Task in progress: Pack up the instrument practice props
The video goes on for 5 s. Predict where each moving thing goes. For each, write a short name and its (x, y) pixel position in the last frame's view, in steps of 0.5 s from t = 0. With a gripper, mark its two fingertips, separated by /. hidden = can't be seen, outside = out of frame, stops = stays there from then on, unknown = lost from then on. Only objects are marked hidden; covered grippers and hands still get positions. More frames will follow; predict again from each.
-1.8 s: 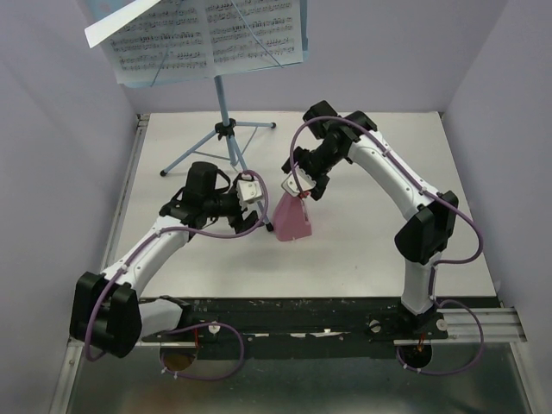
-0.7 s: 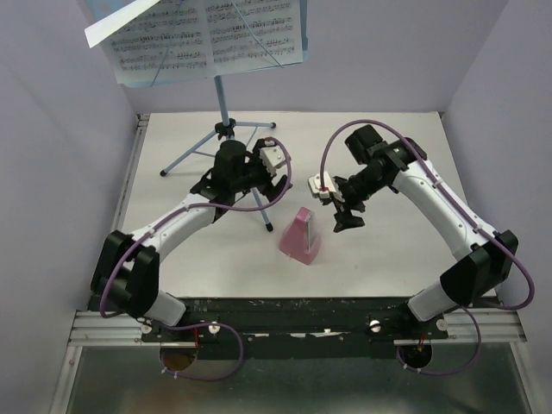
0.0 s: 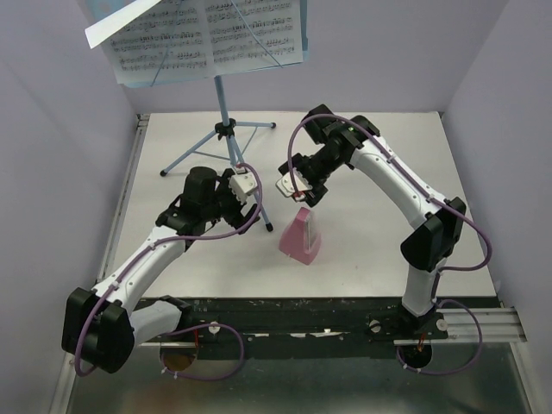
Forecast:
pink metronome: (301, 237) (301, 238) (298, 241) (296, 243) (295, 242) (295, 240) (309, 233) (337, 223) (351, 235) (357, 244) (359, 246)
robot's left gripper: (244, 194)/(260, 217) (243, 197)/(259, 220) (243, 198)/(259, 220) (242, 200)/(259, 222) (241, 205)/(258, 226) (242, 205)/(258, 226) (250, 204)/(264, 227) (283, 207)/(288, 232) (310, 211)/(311, 236) (330, 225)/(329, 249) (336, 245)/(335, 268)
robot's right gripper: (300, 201)/(283, 181) (317, 212)/(299, 192) (309, 219)/(288, 199) (308, 232)/(289, 211) (299, 235)/(283, 217) (299, 230)/(286, 215) (308, 219)/(300, 205) (343, 212)/(342, 199) (360, 217)/(361, 205) (364, 224)/(366, 212) (363, 225)/(366, 214)

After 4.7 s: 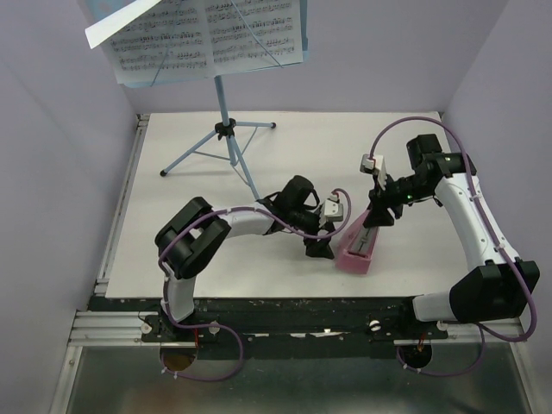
pink metronome: (358, 245) (360, 246) (362, 250) (365, 254) (366, 258) (364, 252) (361, 236) (375, 212) (416, 180) (423, 168) (424, 168)
robot's left gripper: (336, 233)/(334, 257) (338, 246)/(338, 267) (343, 254)/(343, 272) (345, 259)/(345, 276) (346, 265)/(346, 270) (322, 238)/(326, 260) (310, 233)/(315, 255) (287, 218)/(293, 241) (274, 211)/(282, 233) (270, 215)/(278, 237) (257, 205)/(268, 228)
robot's right gripper: (364, 224)/(367, 213) (363, 225)/(366, 214) (366, 228)/(369, 217) (365, 234)/(369, 223) (364, 237)/(368, 226) (368, 239)/(370, 226) (365, 229)/(363, 215) (382, 194)/(381, 181) (430, 156)/(431, 143) (434, 158)/(435, 145) (422, 161)/(430, 135)

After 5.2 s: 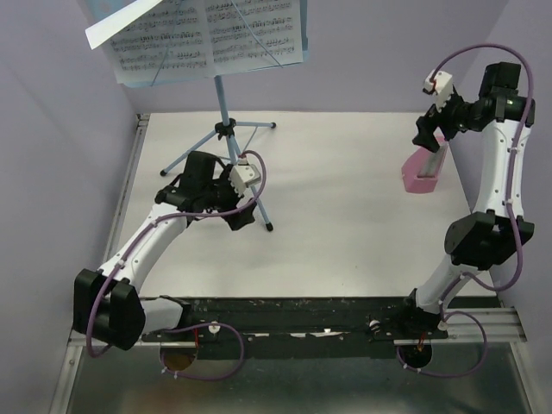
blue tripod music stand: (214, 88) (214, 88) (217, 88) (236, 89) (262, 94) (286, 107) (291, 110) stops
sheet music page: (153, 37) (153, 37) (156, 37) (176, 36) (204, 38) (232, 48) (238, 51) (236, 48) stops
sheet music page: (252, 30) (252, 30) (255, 30) (276, 31) (306, 37) (336, 48) (342, 51) stops
robot's left gripper: (242, 197)/(255, 220) (227, 180)/(242, 186) (247, 162)/(255, 164) (261, 165)/(264, 166) (278, 173)/(280, 174) (292, 192)/(300, 199) (256, 185)/(266, 205) (207, 132)/(228, 162) (143, 54)/(188, 83) (146, 15)/(190, 45) (181, 38)/(183, 39)
robot's right gripper: (412, 141)/(429, 117) (343, 159)/(352, 145) (337, 160)/(355, 156) (330, 169)/(344, 166) (325, 174)/(336, 168) (328, 183)/(339, 177) (381, 161)/(399, 153) (417, 103)/(450, 73) (289, 135)/(298, 90) (253, 112)/(267, 78) (231, 103)/(248, 72)

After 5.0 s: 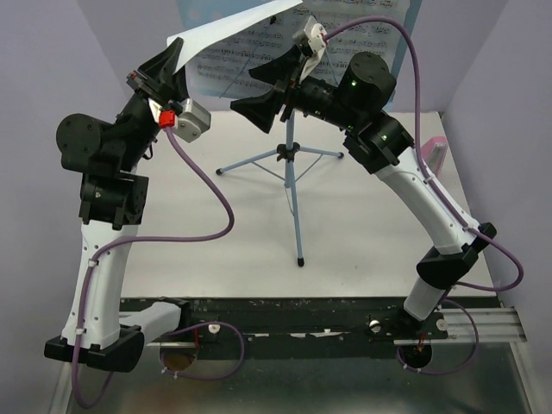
sheet music page: (237, 47) (237, 43) (236, 42) (238, 42) (236, 39) (224, 37) (177, 19) (117, 41) (163, 143) (216, 182) (223, 196)
sheet music page: (342, 51) (340, 49) (340, 49) (340, 49) (339, 49) (337, 49) (331, 49) stops
robot's left gripper: (181, 38)/(183, 39) (183, 43)/(183, 43) (184, 40)/(184, 40) (185, 46)/(185, 46) (185, 47)/(185, 47) (172, 34)/(172, 34) outside outside (151, 145)/(151, 145) (200, 174)/(200, 174) (193, 182)/(193, 182)
robot's right gripper: (231, 103)/(248, 73) (221, 91)/(242, 63) (219, 85)/(245, 61) (222, 88)/(249, 66) (214, 75)/(242, 53) (206, 101)/(228, 70) (209, 104)/(230, 68) (241, 114)/(265, 71) (263, 156)/(281, 113) (267, 155)/(286, 113) (271, 156)/(291, 117)

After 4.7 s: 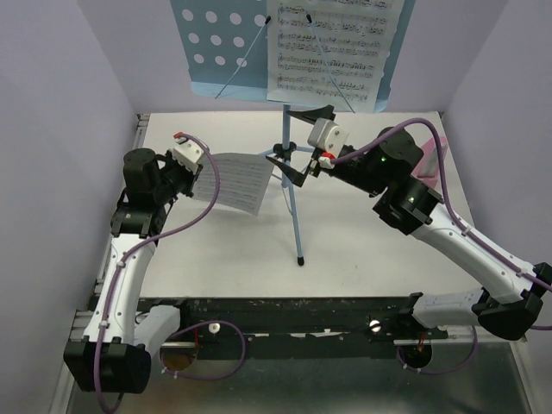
sheet music page: (231, 182) (218, 206) (198, 221) (179, 230) (170, 227) (167, 225) (170, 235) (169, 241) stops
robot's left gripper: (203, 166)/(203, 166) (191, 202)/(191, 202) (169, 207)/(169, 207) (155, 203)/(155, 203) (145, 196)/(145, 196) (145, 196)/(145, 196) (146, 204)/(147, 205) (136, 198)/(149, 206) (162, 163)/(178, 176) (217, 118)/(229, 144) (225, 30)/(244, 66)
robot's right gripper: (267, 154)/(286, 113) (273, 157)/(293, 118) (275, 159)/(296, 122) (286, 160)/(308, 122) (290, 161)/(311, 124) (291, 160)/(312, 123) (291, 160)/(313, 123) (296, 160)/(317, 122) (317, 133)/(345, 91) (322, 121)/(348, 82) (308, 106)/(334, 70)

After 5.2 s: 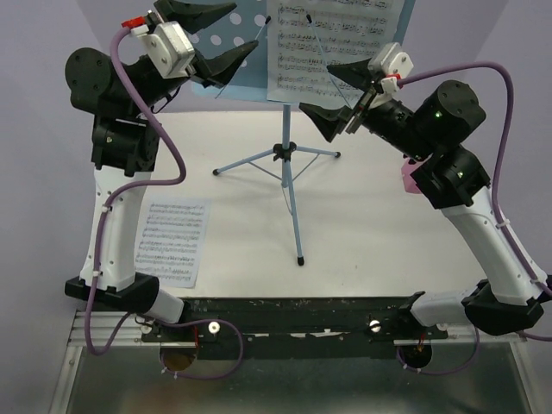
sheet music page: (331, 49) (331, 49) (331, 49) (331, 49) (329, 49) (329, 49) (331, 49) (333, 50) (332, 47) (323, 24) (228, 11)
robot's left gripper: (233, 2)/(255, 37) outside outside outside outside outside outside outside outside outside outside
robot's right gripper: (301, 101)/(327, 66) (297, 92)/(320, 63) (295, 106)/(309, 79) (300, 97)/(326, 58) (291, 93)/(317, 58) (297, 91)/(315, 62) (296, 96)/(312, 67) (296, 97)/(311, 68) (296, 97)/(311, 68) (296, 100)/(319, 60) (330, 123)/(357, 74)

